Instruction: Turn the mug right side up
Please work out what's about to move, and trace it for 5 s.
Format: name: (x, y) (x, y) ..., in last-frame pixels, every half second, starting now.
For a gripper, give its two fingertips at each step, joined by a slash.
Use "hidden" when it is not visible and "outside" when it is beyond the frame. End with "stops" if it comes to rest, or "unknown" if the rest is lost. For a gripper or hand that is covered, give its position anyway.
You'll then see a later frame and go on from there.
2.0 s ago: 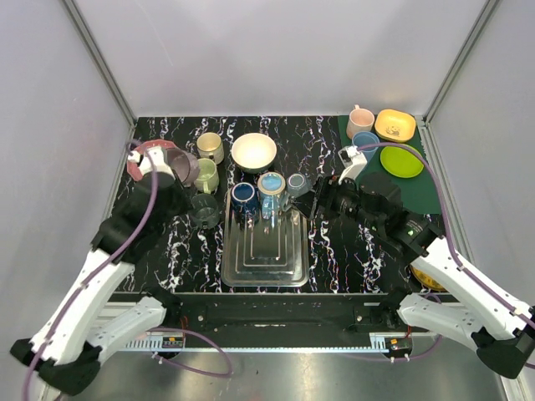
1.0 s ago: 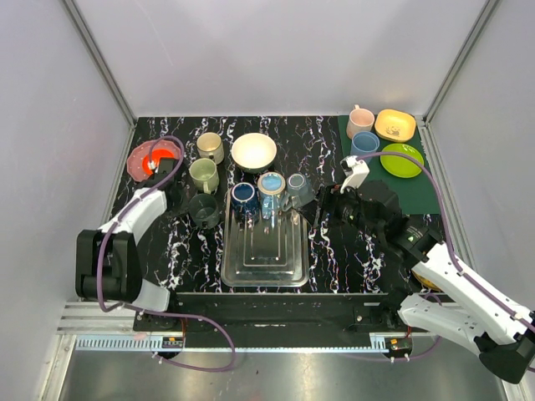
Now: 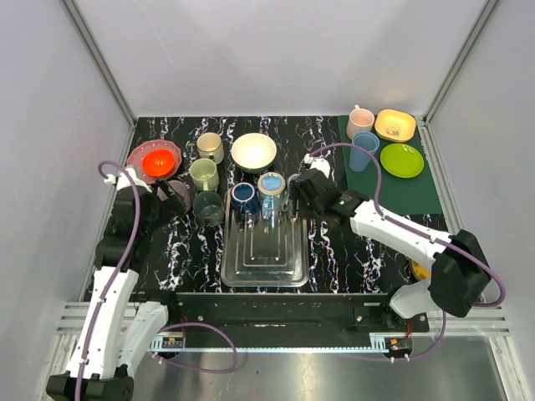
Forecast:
light blue butterfly mug: (271, 194) (271, 194) (271, 194) (271, 194) (271, 194) (270, 194) (270, 198) (270, 212) (270, 214) (269, 204) (256, 176)
left gripper: (186, 206)/(171, 189) (213, 222)/(204, 197) (215, 222)/(208, 197) (215, 222)/(208, 197) (215, 222)/(208, 197) (215, 222)/(208, 197) (215, 222)/(208, 197) (216, 221)/(209, 197) (213, 222)/(210, 198) (205, 225)/(209, 202) (227, 212)/(233, 204)
right gripper: (292, 187)/(292, 218) (259, 190)/(262, 217) (252, 190)/(258, 216) (259, 197)/(272, 212) (261, 204)/(274, 210) (267, 210)/(274, 210) (269, 217)/(275, 217) (271, 233)/(277, 232) (273, 233)/(279, 234) (278, 213)/(282, 219) (269, 188)/(273, 193)

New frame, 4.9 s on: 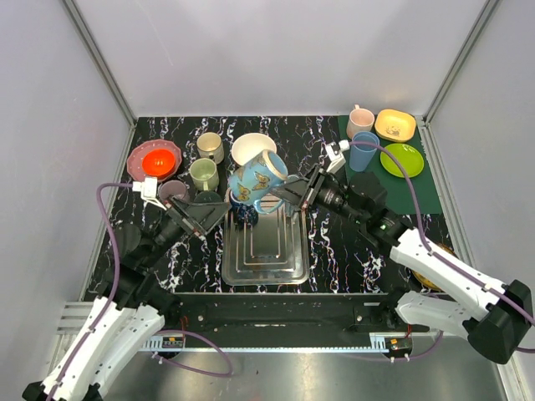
light blue butterfly mug: (257, 179) (247, 159) (252, 150) (267, 130) (285, 123) (295, 131) (297, 138) (299, 145) stops
left gripper: (224, 212)/(230, 204) (243, 209)/(249, 202) (257, 187)/(260, 181) (266, 161)/(268, 156) (280, 148)/(278, 145) (289, 153)/(284, 150) (291, 159)/(286, 156) (293, 164)/(288, 161) (293, 162)/(277, 158) (229, 162)/(216, 145) (215, 203)/(202, 178)
right gripper: (270, 190)/(274, 195) (262, 176)/(266, 181) (263, 172)/(267, 177) (272, 170)/(280, 179) (315, 176)/(323, 194) (333, 182)/(340, 203) (333, 188)/(339, 208) (333, 194)/(339, 213) (327, 196)/(334, 216) (292, 189)/(297, 216) (268, 192)/(279, 211)

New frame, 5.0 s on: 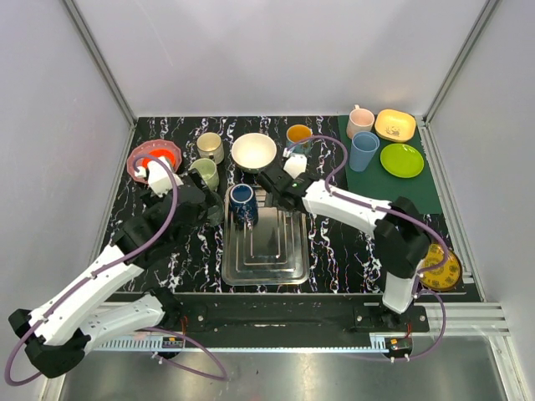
grey-blue faceted mug: (293, 193) (293, 193) (291, 193) (288, 197) (286, 187) (283, 171) (280, 169) (266, 168) (227, 169) (161, 190) hidden
left gripper: (214, 206)/(201, 180) (216, 206)/(199, 180) (217, 209)/(203, 182) (218, 208)/(204, 183) (231, 211)/(226, 193) (260, 211)/(267, 203) (277, 202)/(281, 197) (262, 199)/(266, 194) (228, 199)/(232, 193) (165, 221)/(160, 219) (153, 224)/(148, 224)
right gripper: (267, 192)/(278, 211) (276, 199)/(289, 211) (282, 207)/(290, 210) (282, 212)/(288, 215) (281, 204)/(286, 208) (279, 189)/(283, 195) (277, 190)/(281, 195) (281, 192)/(288, 199) (287, 196)/(299, 208) (295, 204)/(309, 219) (294, 209)/(309, 224)

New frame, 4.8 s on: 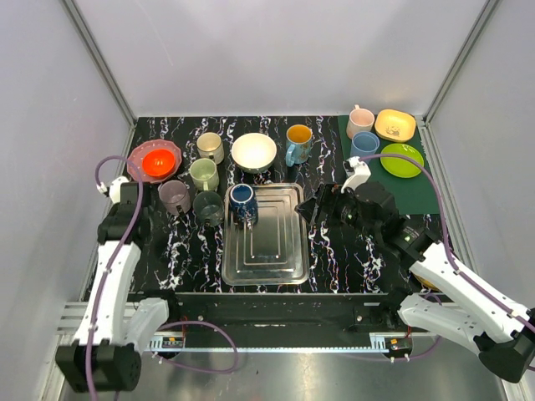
dark blue mug: (243, 202) (243, 202) (243, 202) (243, 202) (243, 202) hidden hidden hidden hidden (273, 178) (266, 171)
left gripper: (150, 224)/(145, 224) (157, 224)/(152, 225) (160, 221)/(152, 212) (165, 219)/(154, 203) (171, 219)/(158, 205) (173, 220)/(159, 206) (174, 220)/(161, 206) (175, 220)/(162, 206) (177, 220)/(163, 206) (188, 223)/(189, 206) (228, 215)/(235, 205)
right gripper: (295, 208)/(309, 223) (293, 210)/(308, 226) (273, 199)/(283, 223) (251, 193)/(257, 219) (237, 203)/(247, 218) (239, 213)/(250, 219) (243, 218)/(250, 219) (245, 216)/(252, 216) (248, 215)/(254, 216) (269, 202)/(274, 206) (269, 189)/(273, 194)

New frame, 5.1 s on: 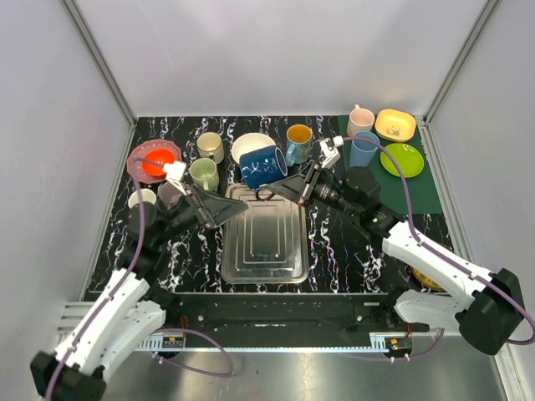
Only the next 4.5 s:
dark blue mug: (263, 168) (265, 163) (271, 158) (276, 158) (260, 160) (267, 172) (304, 173) (320, 169) stops
left gripper: (242, 211)/(248, 205) (261, 198)/(266, 192) (268, 188)/(272, 183) (271, 186)/(275, 181) (254, 188)/(258, 183) (264, 196)/(264, 191) (300, 191)/(296, 188) (318, 186)/(313, 184) (322, 190)/(313, 187) (308, 196)/(301, 180)
right gripper: (267, 186)/(271, 191) (267, 184)/(272, 189) (272, 180)/(276, 185) (276, 182)/(280, 187) (281, 192)/(289, 199) (311, 198)/(319, 212) (343, 200)/(348, 219) (353, 204)/(357, 223) (355, 206)/(360, 227) (353, 208)/(356, 229)

